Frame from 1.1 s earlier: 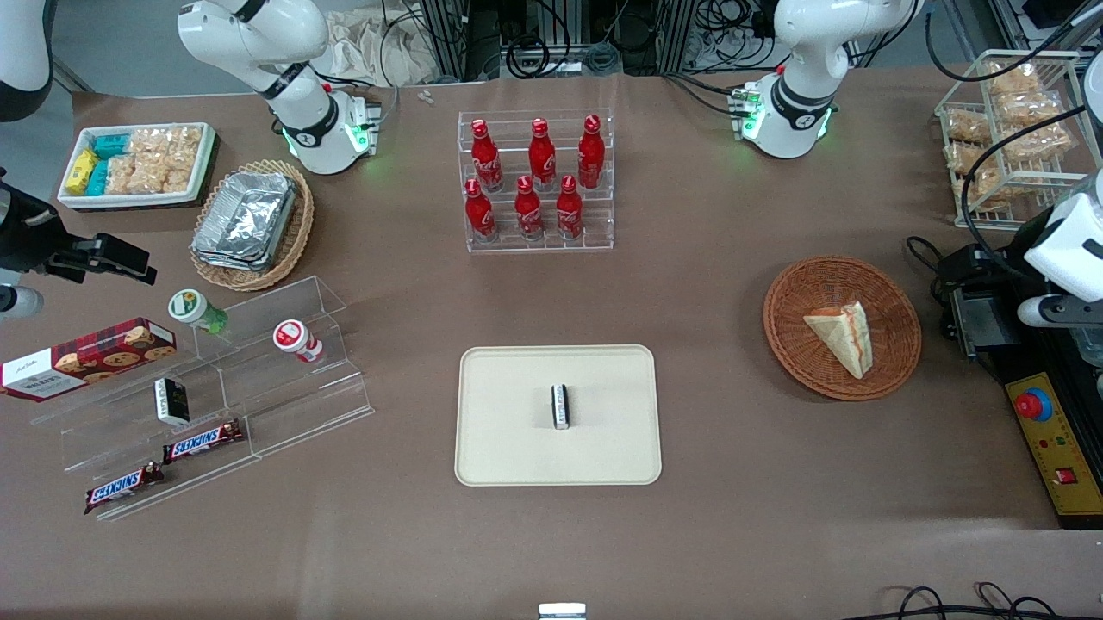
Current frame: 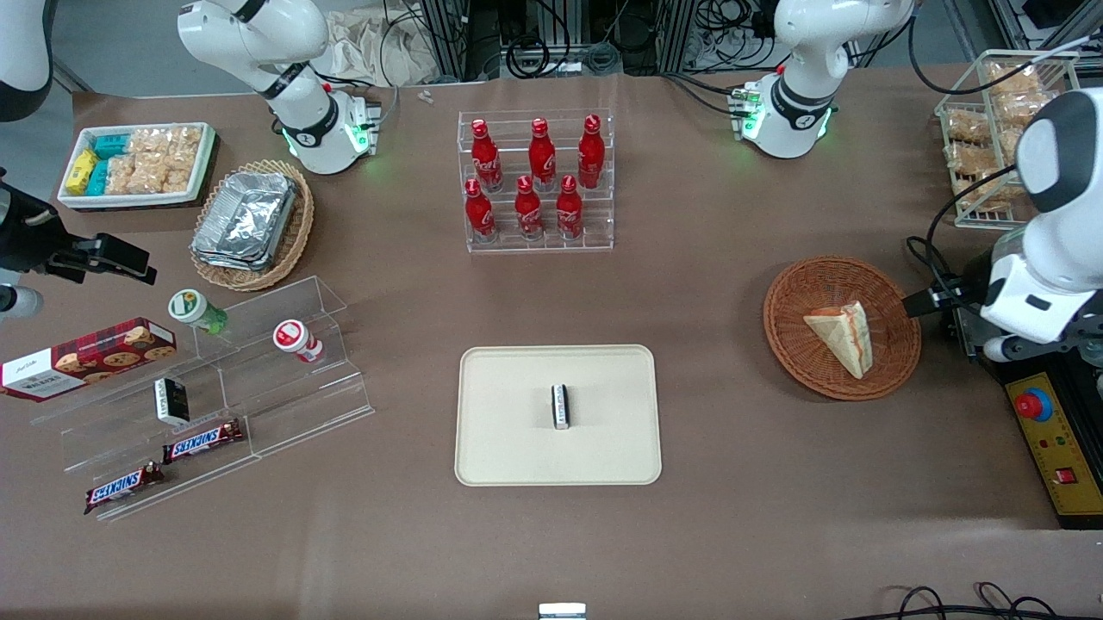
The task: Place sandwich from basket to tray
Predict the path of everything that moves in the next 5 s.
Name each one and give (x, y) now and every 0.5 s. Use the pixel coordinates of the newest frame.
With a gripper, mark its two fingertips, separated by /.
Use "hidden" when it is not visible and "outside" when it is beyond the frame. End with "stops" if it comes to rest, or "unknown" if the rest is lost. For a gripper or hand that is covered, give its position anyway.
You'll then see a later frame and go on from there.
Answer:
wrapped triangular sandwich: (843, 336) (843, 336) (843, 336) (843, 336) (843, 335) (848, 330) (857, 325) (851, 310) hidden hidden hidden
gripper: (908, 314)/(967, 298) (865, 325)/(906, 297) (851, 330)/(886, 299) (841, 338)/(874, 307) (839, 338)/(868, 307) (842, 335)/(854, 320) (873, 322)/(880, 315) (846, 306)/(857, 300) (685, 349)/(696, 347) (641, 389)/(651, 388) (629, 392)/(641, 392)

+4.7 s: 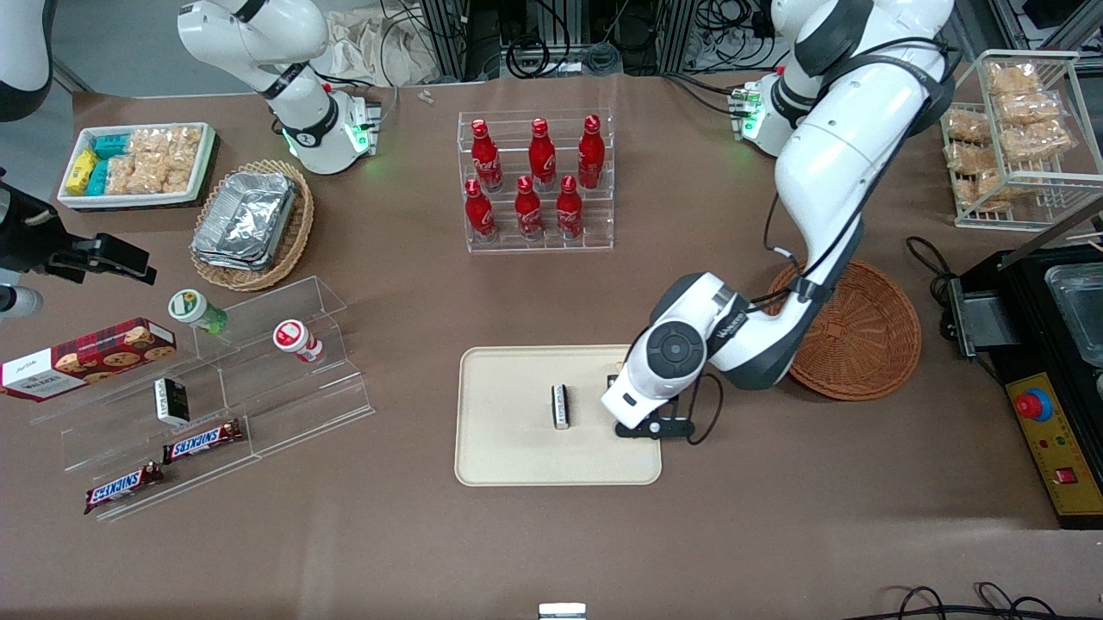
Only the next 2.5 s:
gripper: (634, 392)/(644, 392) (627, 395)/(651, 395) (620, 404)/(669, 403) (700, 390)/(758, 378) (783, 345)/(846, 329) (899, 313)/(968, 304)

